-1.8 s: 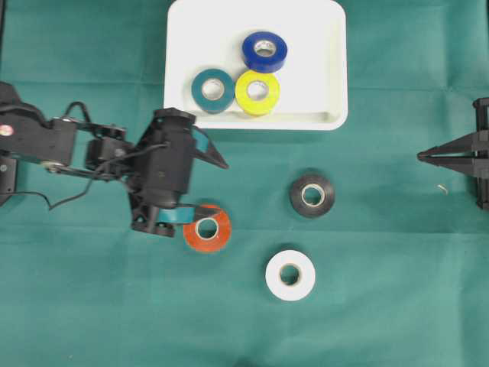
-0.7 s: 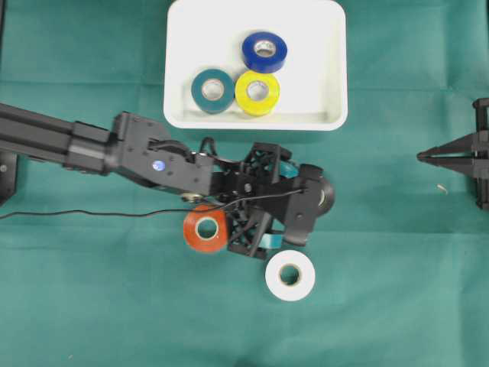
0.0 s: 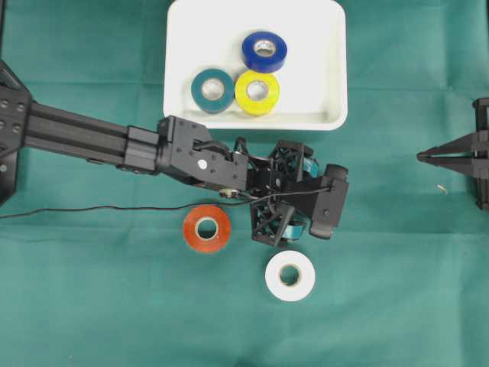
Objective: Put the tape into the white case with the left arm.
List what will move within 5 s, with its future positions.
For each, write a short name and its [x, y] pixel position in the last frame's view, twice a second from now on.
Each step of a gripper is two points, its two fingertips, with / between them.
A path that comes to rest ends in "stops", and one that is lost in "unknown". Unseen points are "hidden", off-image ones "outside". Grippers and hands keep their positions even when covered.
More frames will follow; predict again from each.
black tape roll: [313, 195] [313, 195] [305, 197] [303, 163] [302, 129] [301, 100] [304, 89] stops
robot's left gripper: [317, 187]/[306, 227] [315, 202]/[310, 219] [303, 211]/[300, 223] [301, 225]/[296, 238] [302, 158]/[298, 171] [308, 117]/[305, 130] [310, 103]/[307, 115] [314, 99]/[303, 146] [280, 129]/[268, 180] [249, 145]/[236, 201] [215, 154]/[202, 212]

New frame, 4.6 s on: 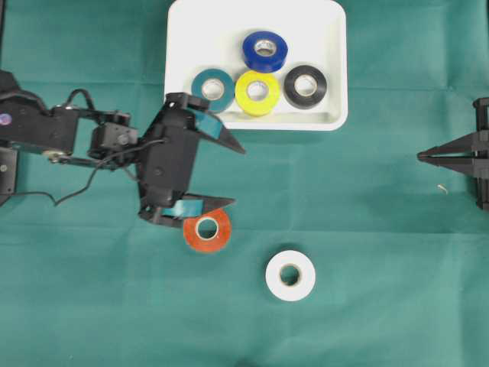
robot's left gripper: [242, 148]/[230, 204] [208, 158]/[194, 217] [182, 169]/[166, 229] [182, 171]/[166, 230] [219, 198]/[202, 255] [259, 222]/[241, 276] [288, 252]/[269, 303] [292, 282]/[271, 329] [291, 279]/[273, 324] [296, 273]/[279, 317] [293, 295]/[288, 309]

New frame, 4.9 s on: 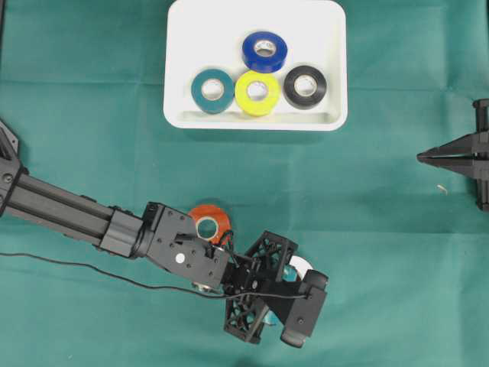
white tape roll: [290, 280] [290, 281] [289, 290] hidden hidden hidden hidden [308, 56] stops
robot's left gripper: [293, 295]/[288, 309] [292, 296]/[287, 310] [288, 309]/[281, 324] [287, 246]/[279, 260] [302, 167]/[296, 182] [307, 89]/[303, 104] [299, 67]/[297, 81] [303, 50]/[295, 100] [316, 73]/[304, 125] [300, 137]/[282, 191] [267, 187]/[248, 244]

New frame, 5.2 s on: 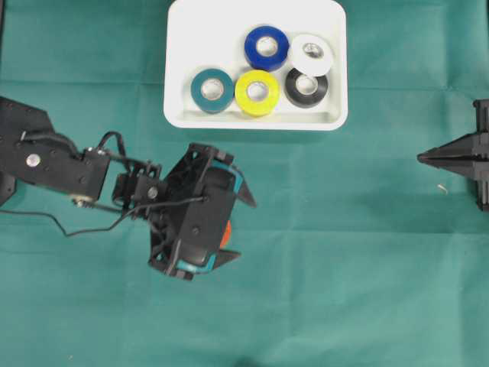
red tape roll: [207, 228] [207, 228] [207, 228] [207, 228] [207, 228] [207, 228] [208, 226] [207, 224] [200, 231] [201, 215] [204, 169]
robot's left gripper: [256, 199]/[236, 257] [226, 201]/[207, 259] [196, 195]/[184, 249] [189, 195]/[180, 247] [210, 183]/[206, 233] [213, 187]/[209, 235] [214, 188]/[211, 235] [213, 203]/[212, 216] [206, 209]/[205, 223] [205, 205]/[203, 219] [211, 149]/[210, 163]

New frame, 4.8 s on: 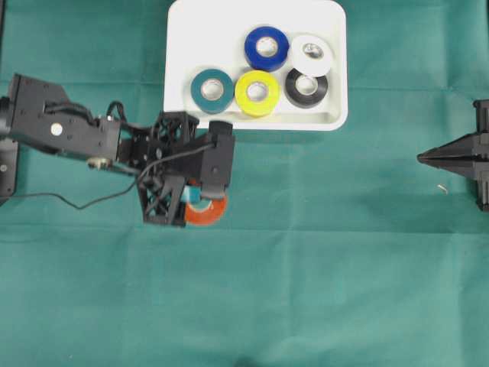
red tape roll: [202, 202] [206, 127] [212, 81] [216, 65] [220, 49] [222, 43] stops
robot's left gripper: [210, 179]/[208, 193] [209, 104]/[210, 118] [213, 58]/[214, 72] [219, 26]/[221, 39] [219, 9]/[226, 54] [213, 40]/[216, 89] [220, 119]/[213, 169] [221, 166]/[210, 217] [220, 168]/[208, 220] [196, 160]/[184, 214] [165, 137]/[156, 193]

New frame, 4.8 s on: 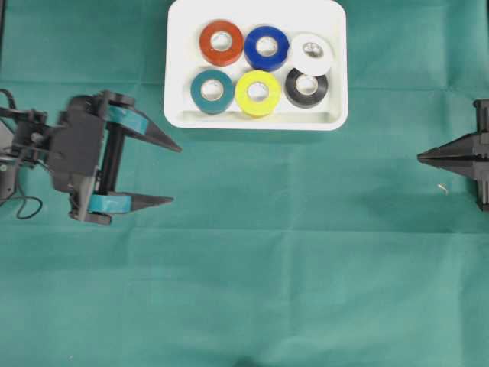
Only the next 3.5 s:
robot's left gripper: [178, 147]/[167, 202] [139, 121]/[134, 176] [105, 112]/[102, 165] [86, 111]/[84, 163] [77, 113]/[77, 164] [72, 113]/[72, 164] stops

